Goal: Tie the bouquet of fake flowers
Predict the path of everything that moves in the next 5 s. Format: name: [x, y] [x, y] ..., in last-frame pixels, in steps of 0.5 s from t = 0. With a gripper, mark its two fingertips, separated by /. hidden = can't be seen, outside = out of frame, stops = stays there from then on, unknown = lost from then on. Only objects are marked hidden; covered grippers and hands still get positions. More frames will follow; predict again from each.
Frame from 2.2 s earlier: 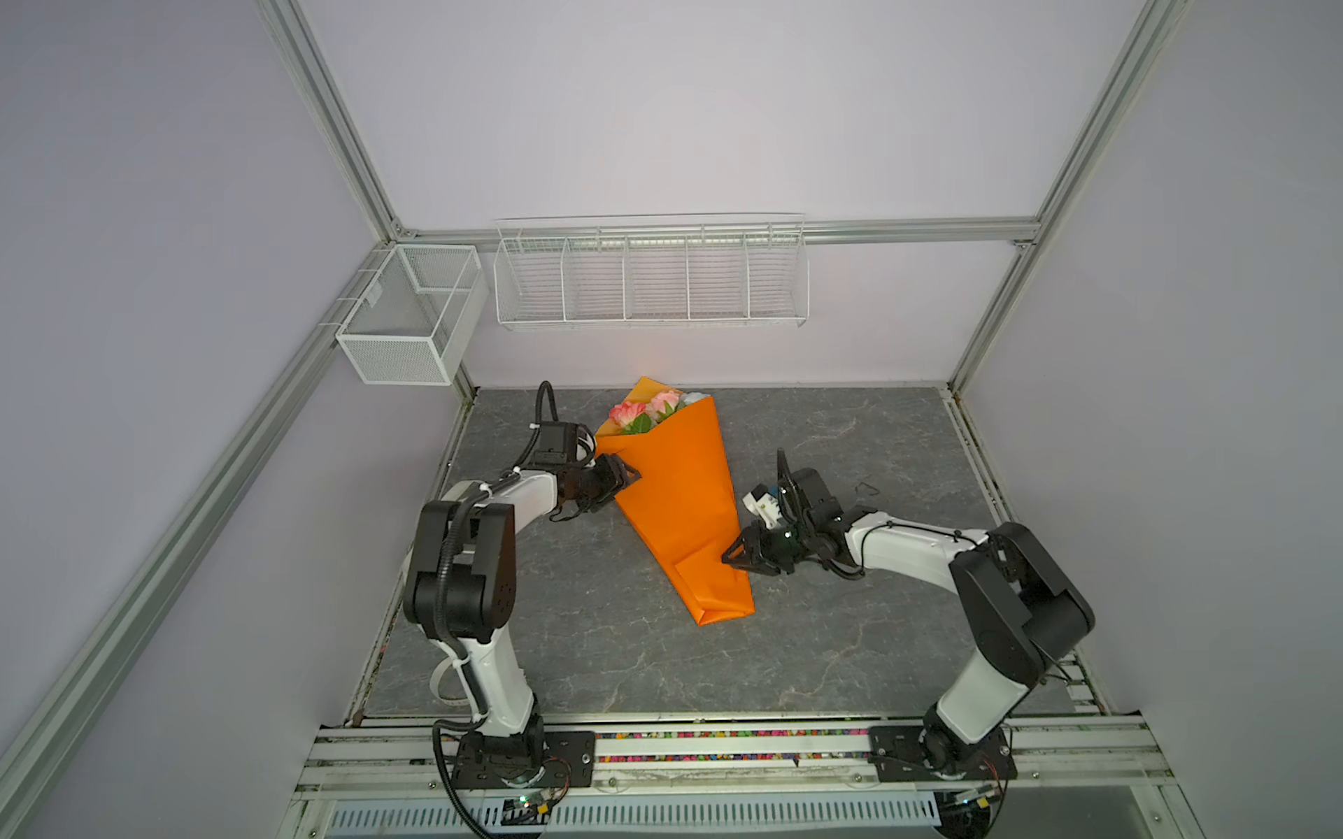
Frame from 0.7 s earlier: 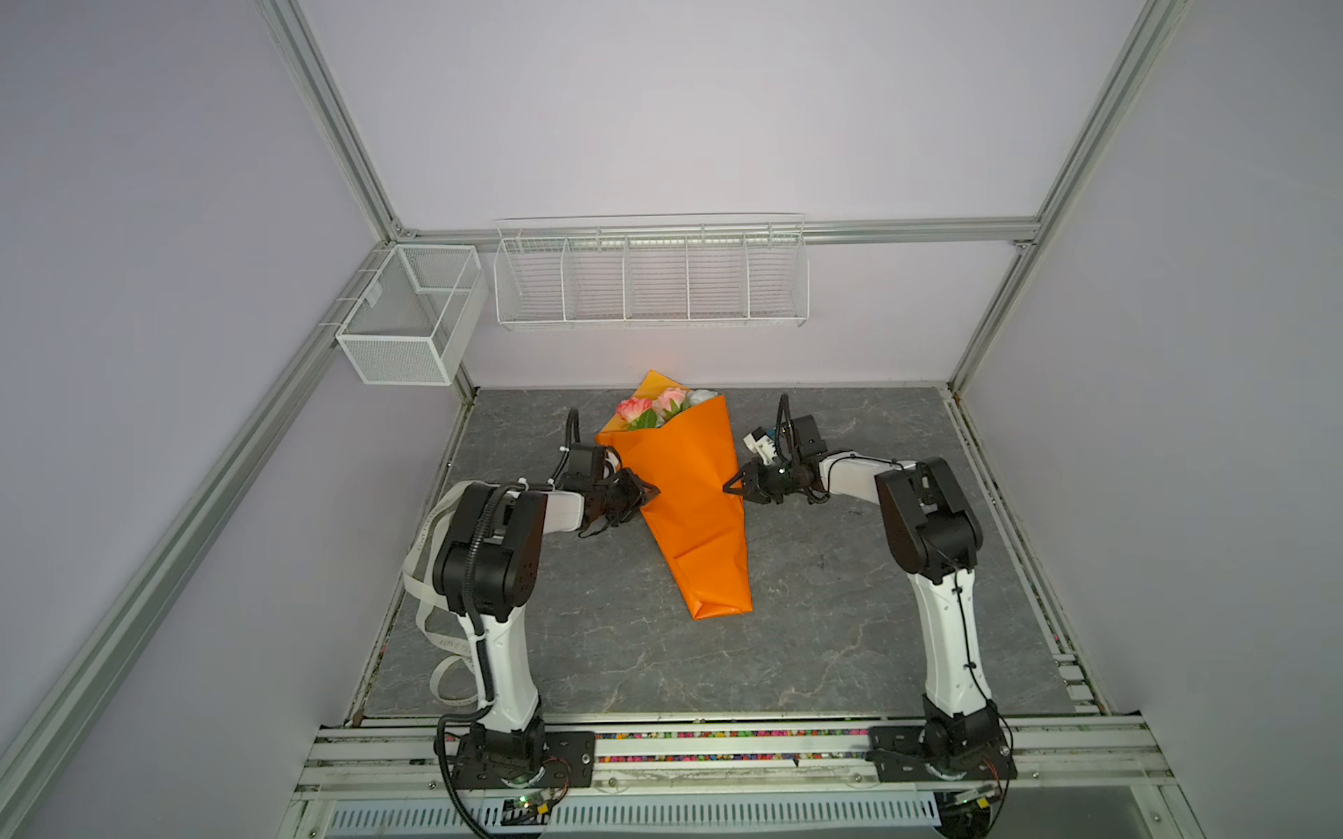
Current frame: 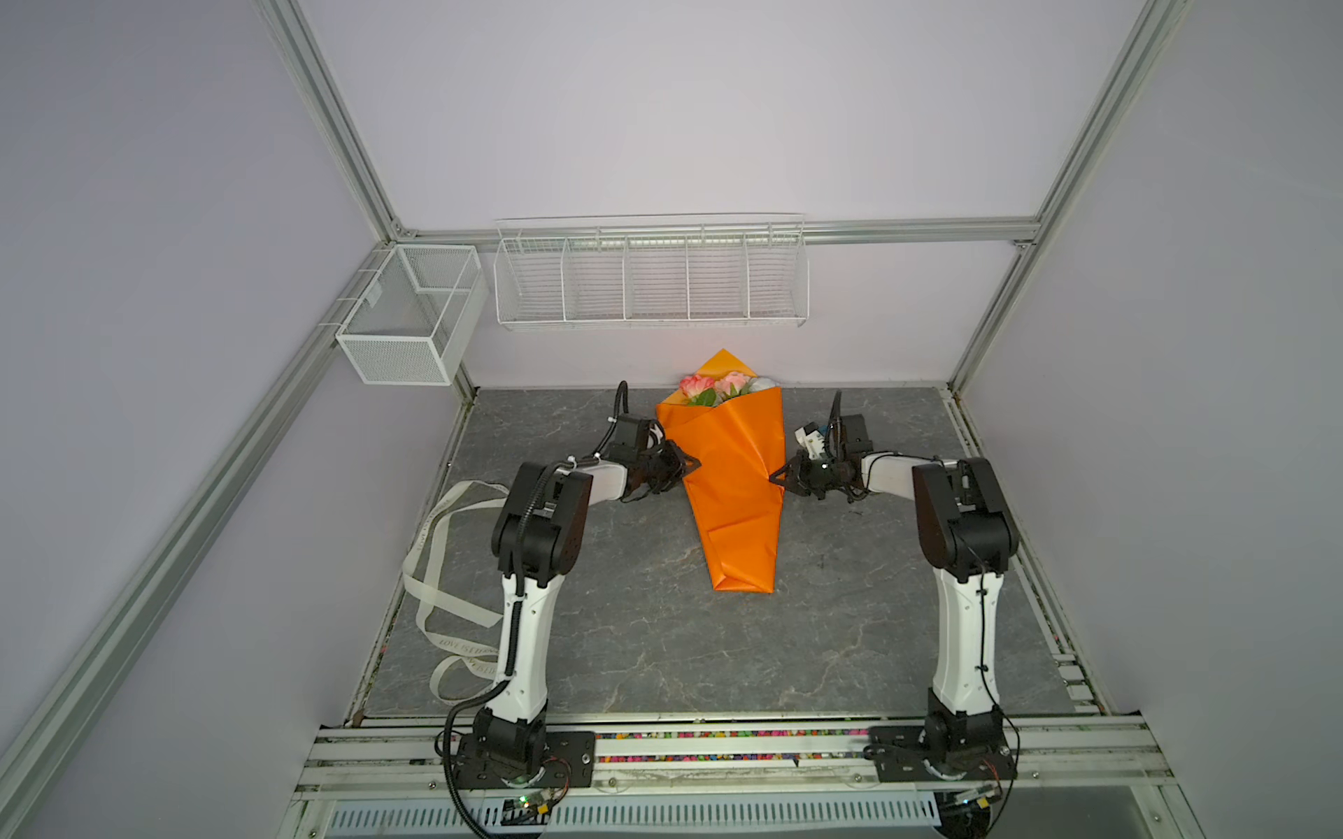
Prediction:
cream ribbon: [443, 589] [443, 589] [443, 589] [443, 589] [443, 589] [443, 589] [443, 589] [484, 566] [520, 556] [531, 559] [564, 560]
robot's left gripper: [697, 469]/[701, 464] [709, 452]/[716, 445] [682, 477]/[704, 457] [547, 527]/[570, 503] [476, 625]/[496, 595] [479, 643]/[497, 616] [499, 621]/[500, 619] [648, 556]/[650, 555] [750, 564]/[752, 563] [754, 572]/[756, 572] [746, 578]/[756, 577]
robot's right gripper: [770, 479]/[772, 481] [785, 461]/[789, 464] [802, 439]/[817, 452] [781, 469]/[802, 475] [760, 494]/[783, 497] [763, 495]/[787, 499] [764, 495]/[787, 498] [781, 518]/[805, 522] [785, 525]/[809, 534] [726, 540]/[750, 555] [734, 560]/[736, 561]

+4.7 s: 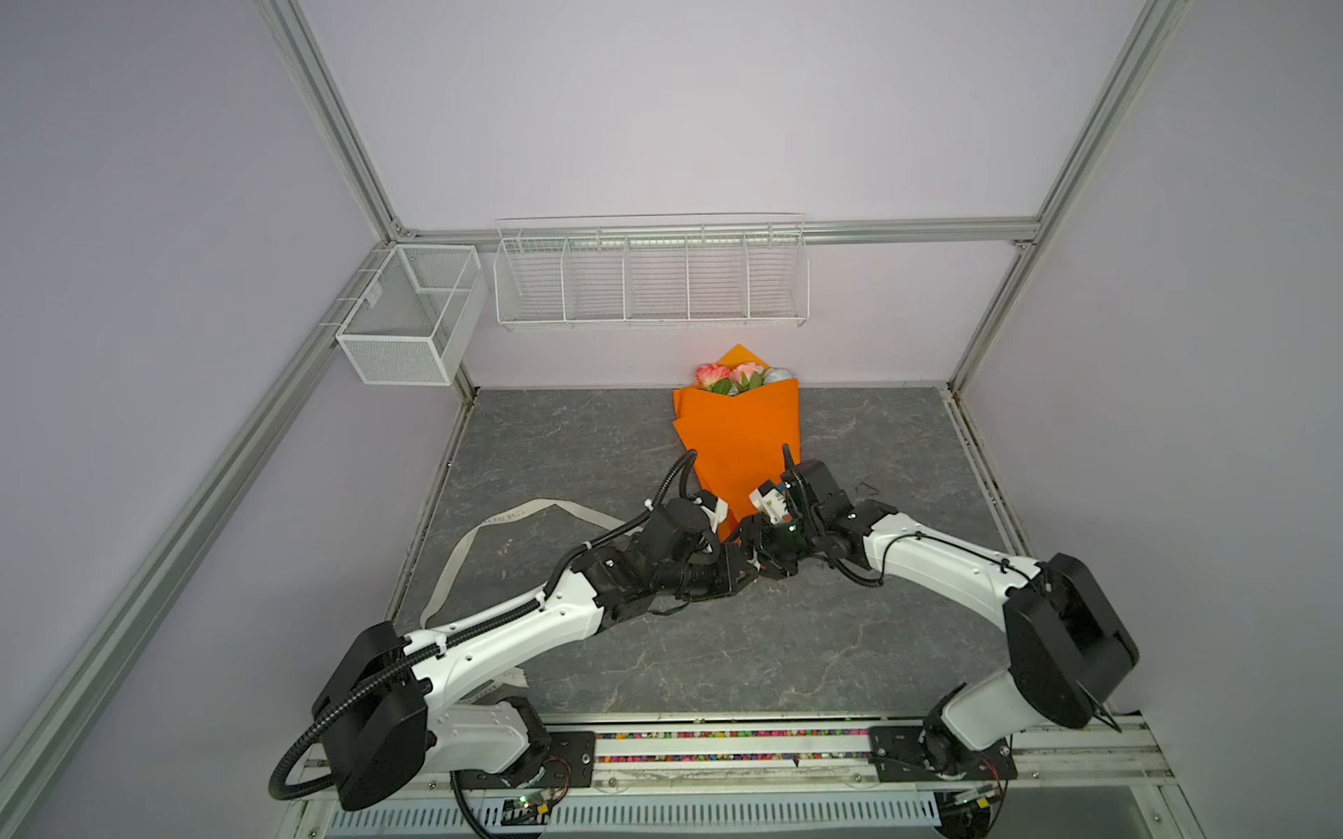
cream ribbon: [533, 560] [585, 560] [745, 591] [749, 595] [751, 594] [744, 585] [736, 576] stops
robot's left gripper: [755, 574]/[756, 574] [709, 571]/[741, 568] [594, 588]/[632, 560] [543, 636]/[573, 586] [524, 652]/[554, 607] [557, 568]/[585, 536] [559, 520]/[594, 492] [512, 563]/[541, 537] [519, 559]/[538, 543] [528, 554]/[529, 553] [519, 554]/[534, 543]
robot's right gripper: [717, 552]/[737, 565] [776, 552]/[778, 552] [980, 537]/[982, 537] [1014, 530]/[1016, 531] [1033, 518]/[1035, 520] [1038, 519]/[1039, 521] [1040, 519]/[1043, 521] [1024, 513]/[1026, 514] stops

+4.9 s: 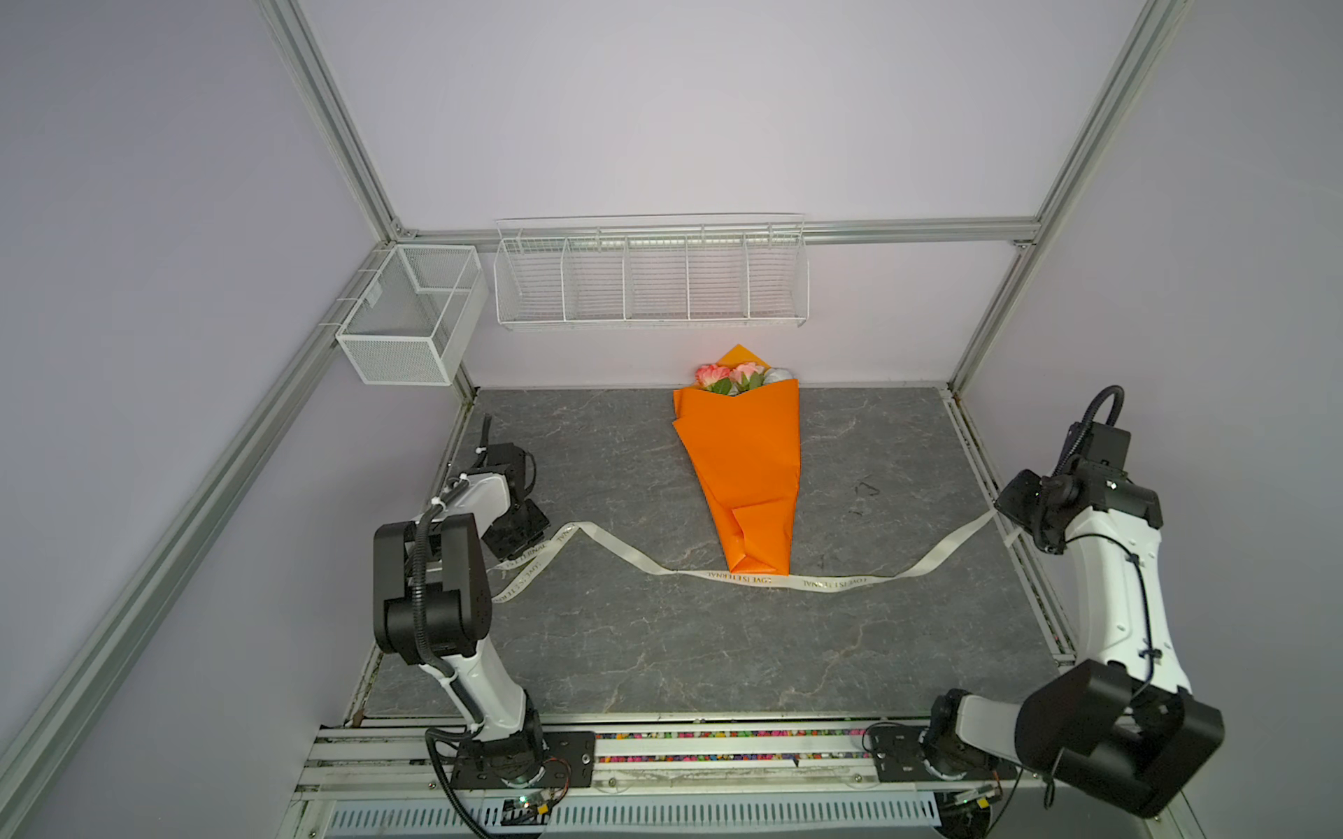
robot's left gripper: [521, 553]/[531, 546] [520, 557]/[537, 546] [524, 550]/[525, 549] [427, 525]/[428, 523] [405, 547]/[423, 526] [391, 552]/[428, 508] [490, 536]/[520, 504] [559, 557]/[589, 530] [595, 551]/[626, 529] [619, 544]/[651, 525] [619, 544]/[651, 524]
robot's right gripper: [1019, 511]/[1020, 512] [1019, 511]/[1020, 512] [1019, 511]/[1021, 512] [1029, 512]/[1031, 513] [1019, 507]/[1031, 510] [1003, 470]/[1047, 487] [856, 558]/[862, 561] [841, 570]/[844, 571] [851, 575]/[853, 576] [851, 552]/[854, 553] [838, 600]/[840, 601]

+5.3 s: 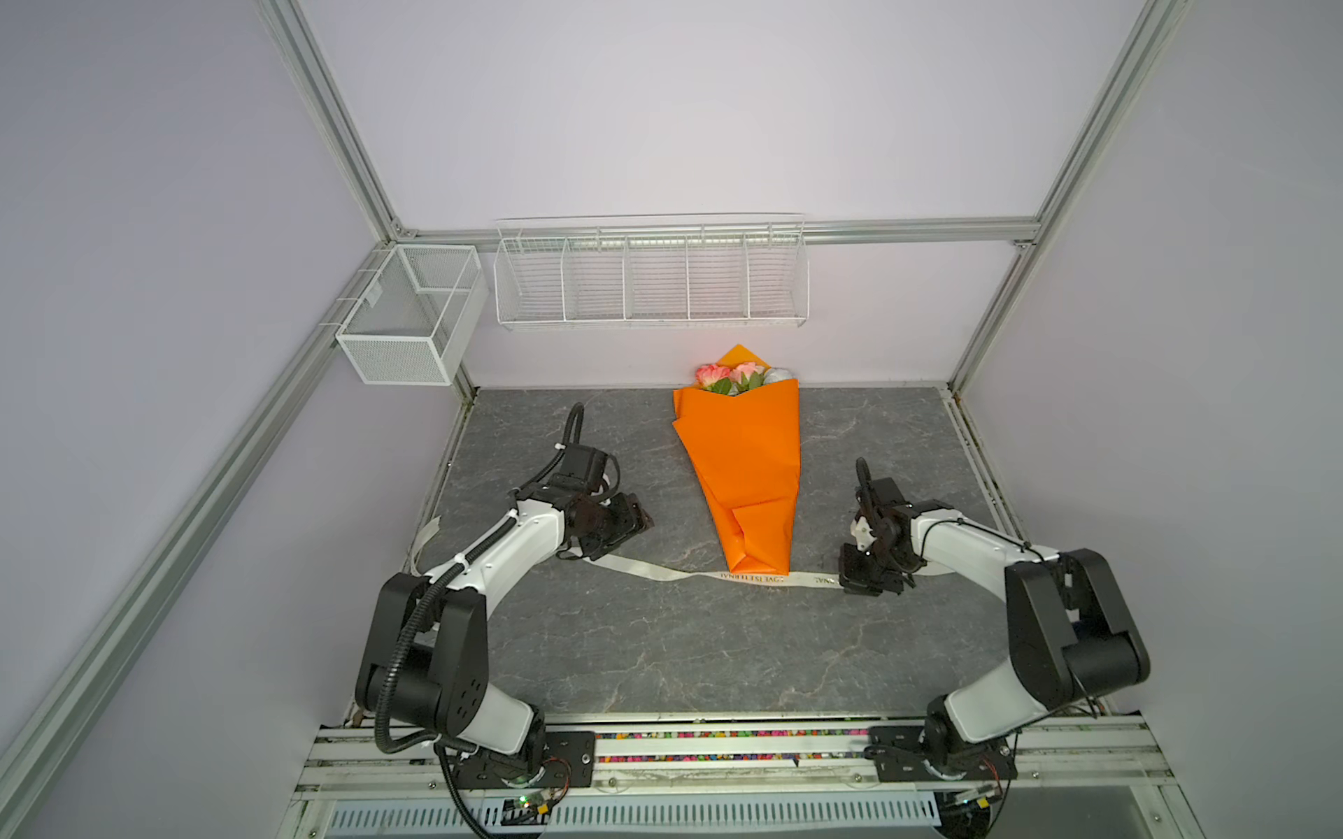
orange-wrapped flower bouquet: [743, 453] [743, 453] [743, 453] [743, 453] [743, 453] [739, 467] [734, 484] [728, 508] [719, 548] [727, 526] [730, 528]
robot's left gripper: [620, 543]/[652, 524] [661, 518]/[694, 498] [687, 485]/[716, 462] [693, 459]/[714, 437] [712, 446]/[725, 430] [719, 439]/[719, 438] [712, 438]/[712, 437] [697, 484]/[698, 483] [688, 532]/[689, 531] [701, 499]/[702, 498] [700, 497]/[701, 496]
robot's right gripper: [847, 590]/[848, 590] [842, 557]/[855, 561] [800, 474]/[824, 488] [782, 447]/[802, 463] [769, 431]/[780, 444] [769, 434]/[770, 436] [770, 434]/[771, 435] [756, 476]/[756, 477] [752, 535]/[753, 535] [759, 496]/[760, 497] [761, 495]/[762, 495]

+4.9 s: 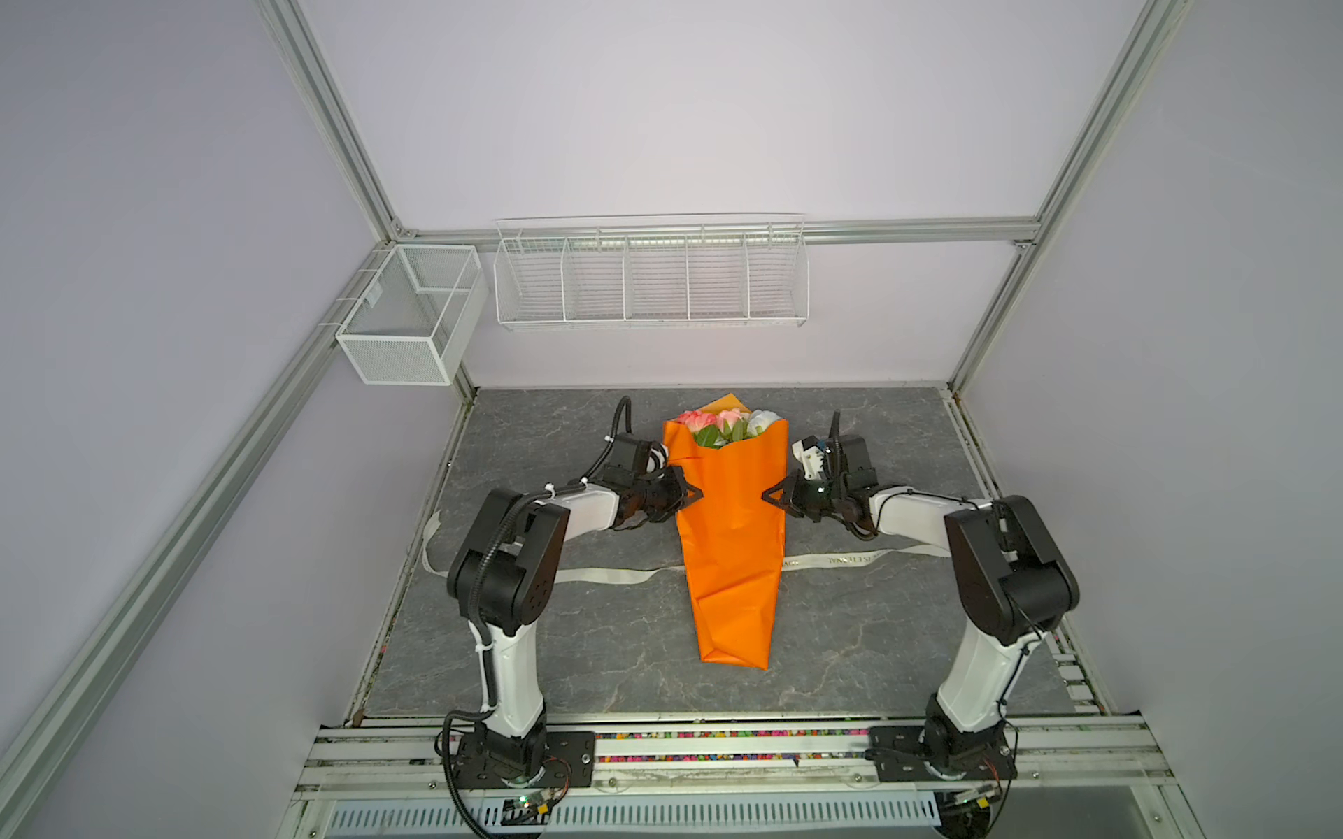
robot's left gripper: [701, 496]/[702, 495] [695, 522]/[696, 521] [700, 516]/[701, 516] [701, 509]/[702, 509] [702, 512]/[707, 508] [667, 516]/[703, 493] [572, 542]/[612, 509] [512, 588]/[541, 556] [514, 587]/[540, 561] [526, 570]/[539, 558] [545, 551]/[546, 550]
robot's right gripper: [762, 496]/[763, 497] [761, 522]/[763, 523] [764, 520]/[765, 521] [766, 511]/[767, 512] [768, 509]/[772, 512] [790, 491]/[816, 504] [863, 495]/[903, 513] [887, 510]/[927, 529] [897, 517]/[938, 537] [905, 540]/[944, 563] [934, 550]/[969, 581]

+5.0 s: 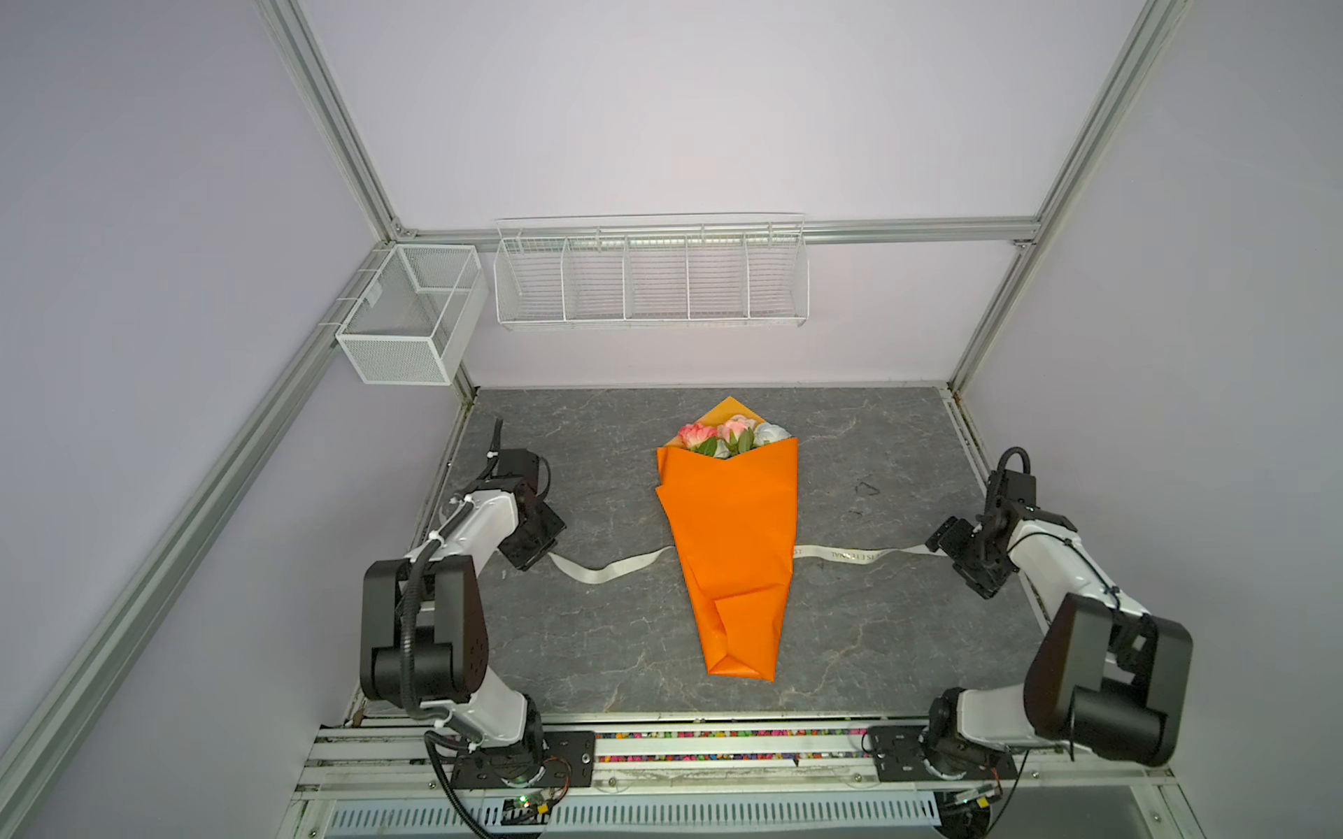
cream ribbon: [737, 554] [741, 552] [741, 550] [734, 545] [682, 528] [662, 541] [676, 543] [687, 542] stops
robot's left gripper: [545, 551]/[546, 550] [559, 534]/[560, 533] [564, 529]/[565, 528] [580, 520]/[581, 519] [579, 520]/[580, 519] [579, 518]/[580, 517] [704, 484]/[706, 484] [742, 500]/[743, 501] [739, 503]/[741, 504] [714, 503]/[716, 504] [709, 508]/[727, 513]
robot's right gripper: [934, 550]/[969, 581] [936, 534]/[971, 561] [946, 545]/[953, 550] [937, 501]/[939, 502] [687, 453]/[689, 453] [666, 516]/[692, 502] [775, 498]/[804, 493] [759, 505]/[784, 496] [740, 495]/[746, 488] [760, 501]/[761, 500] [768, 490]/[769, 489]

